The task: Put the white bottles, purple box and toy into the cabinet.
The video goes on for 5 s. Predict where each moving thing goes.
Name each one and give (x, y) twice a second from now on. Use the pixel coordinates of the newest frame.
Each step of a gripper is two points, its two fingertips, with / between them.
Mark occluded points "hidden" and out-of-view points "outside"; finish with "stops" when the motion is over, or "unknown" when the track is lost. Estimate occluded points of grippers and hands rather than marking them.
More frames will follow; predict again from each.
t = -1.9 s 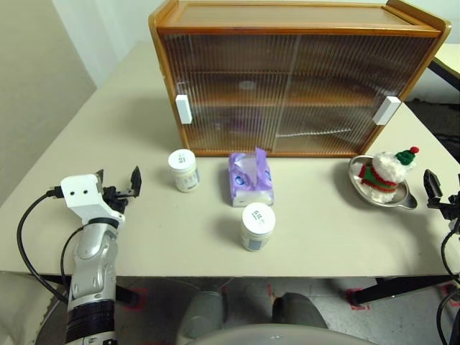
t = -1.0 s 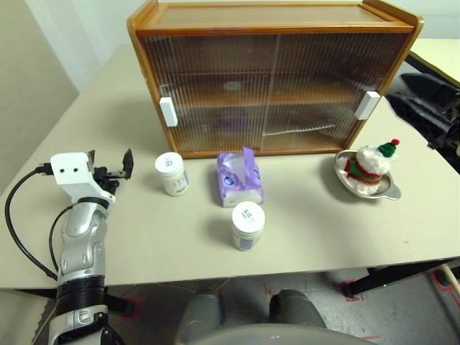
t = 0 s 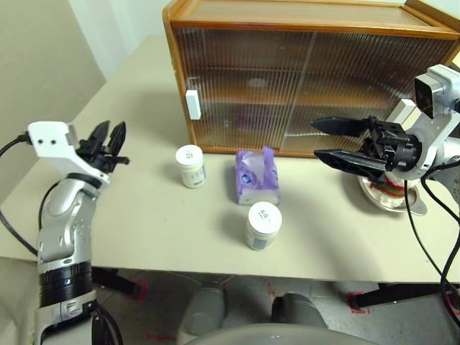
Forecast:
ribbed glass sliding door: (241, 87) (238, 87) (236, 87) (245, 87) (265, 88) (288, 88) (312, 88) (309, 88) (309, 88) (310, 87) (320, 88)
white bottle: (191, 167) (188, 167) (187, 167) (188, 167) (184, 168) (177, 170) (172, 172) (170, 172) (170, 172) (170, 172) (178, 169)
white bottle: (263, 226) (261, 225) (259, 225) (261, 224) (257, 223) (253, 222) (249, 223) (247, 223) (247, 223) (247, 222) (252, 222)
purple tissue pack: (257, 178) (254, 178) (253, 178) (254, 177) (251, 177) (245, 177) (241, 178) (239, 178) (239, 178) (239, 177) (245, 176)
left gripper: (109, 120)/(124, 121) (165, 109)/(167, 109) (180, 111)/(183, 111) (189, 111)/(191, 112) (207, 110)/(210, 112) (230, 110)/(233, 111) (253, 109)/(256, 111) (252, 115)/(254, 116) (251, 111)/(254, 113) (211, 87)/(225, 96) (176, 127)/(195, 140)
right gripper: (314, 152)/(310, 123) (314, 148)/(313, 118) (316, 143)/(316, 111) (322, 134)/(325, 103) (328, 131)/(333, 101) (333, 130)/(338, 102) (333, 129)/(340, 101) (335, 132)/(342, 103) (336, 132)/(343, 103) (328, 130)/(333, 102) (324, 128)/(328, 101)

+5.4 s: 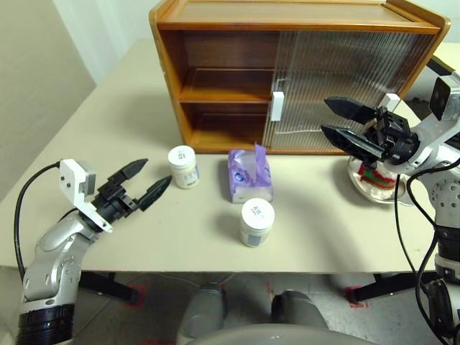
ribbed glass sliding door: (328, 89) (326, 89) (323, 88) (319, 87) (316, 86) (317, 86) (309, 85) (304, 85) stops
white bottle: (184, 167) (181, 168) (178, 169) (175, 170) (172, 170) (179, 167) (196, 150) (198, 140) (196, 134) (201, 127) (204, 125)
white bottle: (257, 222) (255, 223) (252, 223) (250, 224) (248, 224) (249, 223) (245, 223) (242, 223) stops
purple tissue pack: (250, 176) (248, 176) (246, 177) (244, 177) (241, 177) (242, 176) (239, 174) (237, 172) stops
left gripper: (148, 159)/(172, 176) (153, 162)/(176, 178) (159, 164)/(182, 179) (163, 163)/(187, 178) (166, 161)/(190, 176) (172, 158)/(194, 170) (189, 143)/(211, 152) (191, 133)/(212, 140) (188, 129)/(210, 134) (193, 123)/(214, 127) (195, 121)/(215, 124)
right gripper: (321, 127)/(324, 100) (322, 125)/(326, 99) (324, 124)/(328, 98) (326, 123)/(331, 96) (328, 123)/(333, 96) (328, 124)/(333, 97) (328, 128)/(333, 100) (327, 130)/(333, 103) stops

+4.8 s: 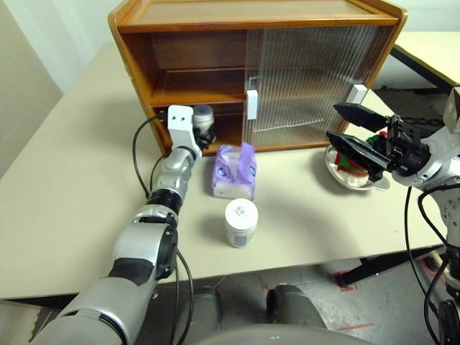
ribbed glass sliding door: (301, 84) (300, 84) (298, 84) (297, 84) (295, 83) (295, 83) (295, 83) (294, 83) (289, 83) (291, 83) (296, 83)
white bottle: (203, 125) (205, 125) (205, 126) (205, 126) (204, 126) (205, 125) (213, 123) (221, 123) (223, 122) (225, 122) (229, 122)
left gripper: (195, 121)/(215, 124) (192, 124)/(211, 127) (187, 129)/(204, 131) (182, 132)/(195, 133) (181, 127)/(185, 127) (188, 121)/(191, 121) (197, 116)/(201, 117) (205, 114)/(208, 114) (204, 111)/(208, 112) (197, 112)/(201, 113) (195, 118)/(202, 121)

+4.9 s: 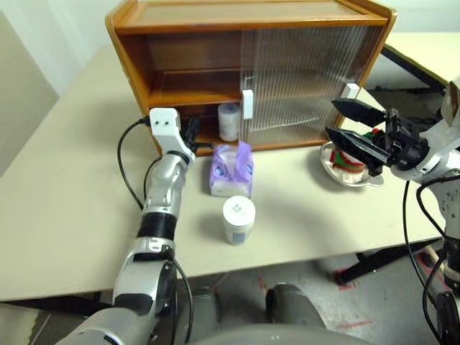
white bottle: (239, 220) (238, 220) (239, 220) (238, 220) (237, 220) (237, 220) (237, 220) (237, 220) (237, 219) (237, 218) (218, 185)
left gripper: (194, 118)/(199, 119) (198, 117)/(215, 129) (212, 164)/(219, 198) (215, 181)/(220, 216) (219, 198)/(220, 234) (225, 208)/(226, 245) (226, 211)/(227, 247) (233, 202)/(236, 239) (234, 203)/(238, 237) (236, 204)/(240, 234) (218, 176)/(226, 202)

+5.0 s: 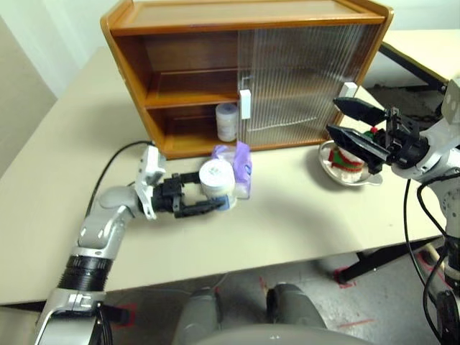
white bottle: (218, 185) (190, 139) (185, 143) (186, 134) (185, 127) (187, 124) (189, 124) (194, 125) (198, 126) stops
left gripper: (218, 176)/(226, 202) (187, 134)/(203, 149) (180, 138)/(198, 147) (180, 131)/(199, 136) (178, 123)/(198, 126) (178, 118)/(200, 121) (175, 116)/(205, 119) (184, 119)/(214, 124) (186, 118)/(211, 131) (200, 139)/(214, 161) (215, 166)/(220, 196)
right gripper: (326, 126)/(332, 100) (321, 127)/(327, 99) (321, 128)/(327, 101) (321, 130)/(328, 105) (321, 132)/(328, 106) (321, 132)/(328, 107) (322, 131)/(328, 105) (319, 131)/(325, 105) stops

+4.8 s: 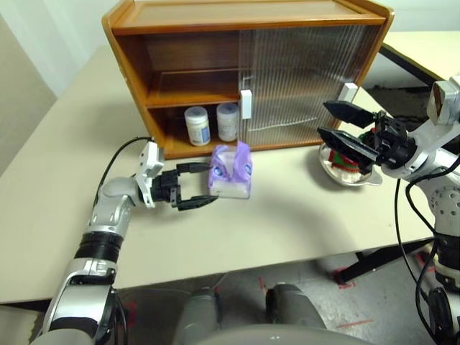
purple tissue pack: (230, 171) (230, 171) (229, 171) (228, 169) (227, 164) (219, 134) (206, 78) (194, 65) (193, 65) (191, 66) (189, 66)
left gripper: (214, 166)/(218, 196) (217, 167)/(222, 196) (220, 168)/(226, 196) (222, 176)/(225, 189) (221, 174)/(223, 177) (213, 142)/(215, 145) (200, 86)/(203, 88) (193, 63)/(197, 65) (201, 64)/(205, 65) (195, 54)/(218, 55) (186, 52)/(221, 54)
right gripper: (317, 129)/(323, 103) (317, 129)/(323, 104) (317, 130)/(324, 104) (317, 130)/(324, 104) (317, 131)/(323, 105) (312, 132)/(318, 107) (308, 129)/(313, 103) (308, 129)/(315, 106) (308, 130)/(315, 107) (308, 133)/(315, 109) (308, 134)/(314, 110)

